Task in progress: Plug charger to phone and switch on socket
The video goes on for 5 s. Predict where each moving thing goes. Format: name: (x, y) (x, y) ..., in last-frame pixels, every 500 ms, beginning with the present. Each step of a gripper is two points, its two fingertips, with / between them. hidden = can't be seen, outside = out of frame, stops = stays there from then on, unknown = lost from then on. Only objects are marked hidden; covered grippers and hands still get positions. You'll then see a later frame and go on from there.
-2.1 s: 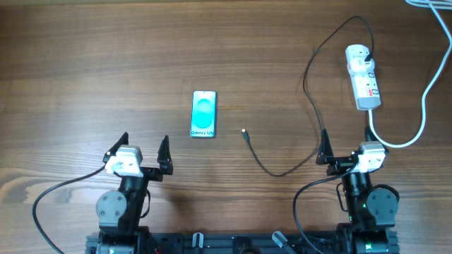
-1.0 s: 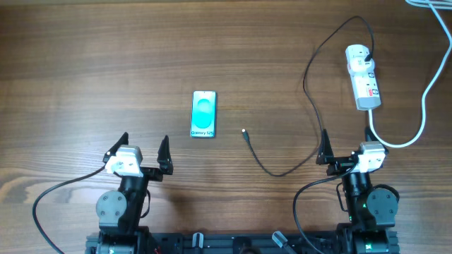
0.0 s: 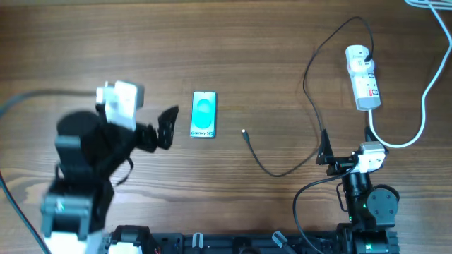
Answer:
blue-screen Galaxy phone: (203, 114) (203, 114) (203, 114) (203, 114) (203, 114) (203, 114) (204, 116) (205, 119) (206, 122) (207, 124) (209, 126)
robot's left gripper: (136, 95)/(176, 108) (179, 89)/(210, 105) (181, 88)/(210, 100) (186, 100)/(216, 106) (188, 109)/(218, 112) (187, 112)/(217, 115) (195, 112)/(216, 116) (196, 114)/(215, 116) (198, 117)/(217, 118) (200, 114)/(219, 114) (201, 123)/(221, 122)

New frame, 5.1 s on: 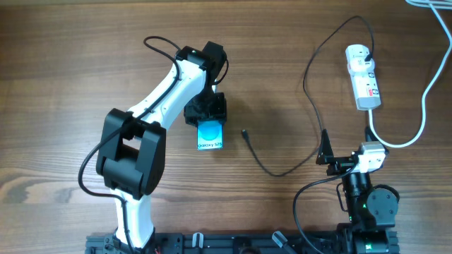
blue-screen Galaxy phone: (209, 126) (219, 129) (230, 118) (240, 111) (242, 106) (244, 101) (237, 95) (230, 90) (230, 88) (235, 90) (241, 92)
robot's left gripper: (201, 125)/(221, 124) (211, 129)/(231, 126) (230, 120)/(250, 111) (232, 114)/(250, 101) (234, 109)/(252, 97) (236, 103)/(252, 91) (221, 91)/(237, 78) (218, 90)/(234, 77) (219, 90)/(235, 77) (227, 93)/(244, 81) (233, 94)/(251, 82)
robot's right gripper: (325, 130)/(364, 127) (325, 130)/(364, 127) (325, 130)/(364, 127) (325, 130)/(364, 127) (296, 149)/(313, 138) (293, 147)/(304, 148) (271, 128)/(293, 122) (230, 99)/(249, 96) (233, 94)/(245, 94) (234, 95)/(241, 96) (241, 94)/(245, 96)

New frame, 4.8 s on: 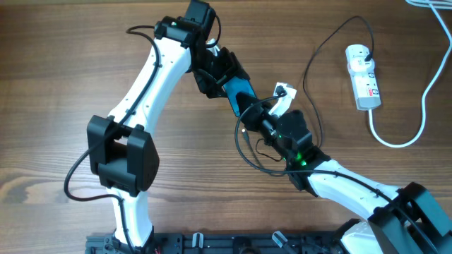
blue-screen Galaxy phone: (238, 90) (242, 92) (241, 92) (242, 94) (245, 100) (229, 110) (228, 108) (225, 97) (220, 93) (218, 90) (218, 86)
robot's left gripper: (230, 93)/(247, 80) (233, 94)/(250, 82) (232, 95)/(250, 83) (230, 100)/(255, 81) (181, 96)/(206, 71) (146, 97)/(177, 74) (189, 104)/(213, 87) (205, 98)/(226, 83) (215, 93)/(228, 76) (213, 90)/(222, 76) (216, 86)/(219, 81)
robot's right gripper: (239, 94)/(244, 96) (242, 95)/(244, 96) (243, 96)/(244, 96) (242, 96)/(243, 97) (251, 99)/(252, 100) (233, 115)/(232, 116) (235, 109)/(235, 110) (227, 97)/(227, 98) (220, 93)/(219, 94) (221, 91)/(221, 92) (221, 89)/(220, 90)

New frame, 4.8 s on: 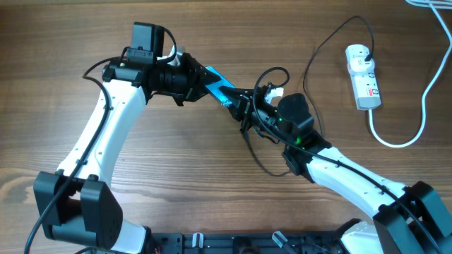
blue-screen Galaxy phone: (218, 87) (217, 85) (198, 88) (186, 90) (190, 87) (192, 85) (192, 83) stops
robot's left gripper: (215, 87)/(220, 79) (217, 82)/(217, 82) (202, 80)/(202, 79) (184, 87)/(185, 87) (191, 83)/(191, 83) (191, 78)/(191, 78) stops
robot's right gripper: (220, 89)/(220, 91) (221, 88)/(220, 89) (222, 92)/(221, 103) (228, 114)/(245, 121) (249, 130)/(266, 128) (243, 145)/(257, 140) (244, 141)/(251, 138) (248, 139)/(249, 138) (257, 142)/(257, 142) (253, 143)/(260, 140) (244, 142)/(256, 138)

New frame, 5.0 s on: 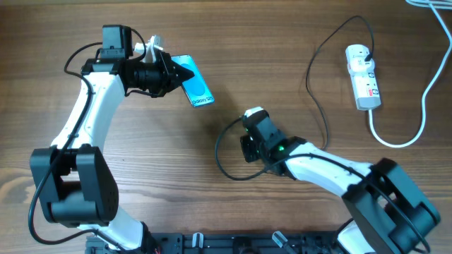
blue-screen Galaxy phone: (193, 81) (193, 81) (193, 81) (193, 81) (193, 81) (193, 81) (193, 81) (193, 81) (197, 72) (201, 66) (201, 66)
black charger cable: (316, 102) (316, 102) (316, 102) (316, 104) (315, 104) (315, 104) (314, 104) (315, 103) (304, 99) (293, 91) (291, 86)
robot's left gripper: (192, 76)/(192, 76) (192, 76)/(192, 76) (192, 76)/(192, 76) (192, 76)/(192, 76) (192, 76)/(192, 76) (192, 76)/(193, 76) (192, 76)/(193, 76) (192, 76)/(193, 76) (196, 69)/(197, 69) (202, 60)/(202, 60) (202, 60)/(202, 60)
robot's right gripper: (244, 142)/(256, 138) (248, 138)/(254, 136) (251, 137)/(254, 137) (252, 138)/(254, 138) (254, 144)/(254, 143) (247, 146)/(260, 142) (247, 145)/(259, 141) (252, 142)/(253, 141) (237, 140)/(238, 139) (223, 127)/(224, 127) (220, 115)/(220, 115)

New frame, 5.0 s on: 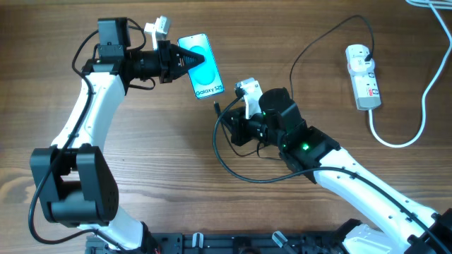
blue-screen Galaxy phone: (201, 66) (207, 70) (194, 66) (180, 66) (169, 67) (169, 68) (169, 68) (170, 68) (170, 69) (171, 66) (173, 59)
black charger cable: (291, 86) (292, 87) (297, 85) (296, 84) (296, 83) (297, 85) (307, 97) (314, 104) (314, 104) (307, 101) (294, 94)
robot's left gripper: (202, 60)/(202, 60) (208, 65)/(208, 64) (195, 61)/(195, 61) (169, 61)/(169, 61) (169, 61)/(169, 61) (169, 63)/(170, 63) (169, 63)/(170, 63) (170, 63)/(170, 63) (170, 64)/(171, 64) (171, 63)/(171, 63) (176, 50)/(176, 50)
robot's right gripper: (220, 115)/(220, 115) (218, 118)/(218, 118) (220, 121)/(233, 117) (215, 109)/(227, 107) (217, 107)/(223, 106) (218, 107)/(219, 107) (229, 118)/(230, 118) (248, 143)/(248, 142) (244, 152)/(251, 150) (246, 152)/(247, 151) (211, 136)/(211, 136)

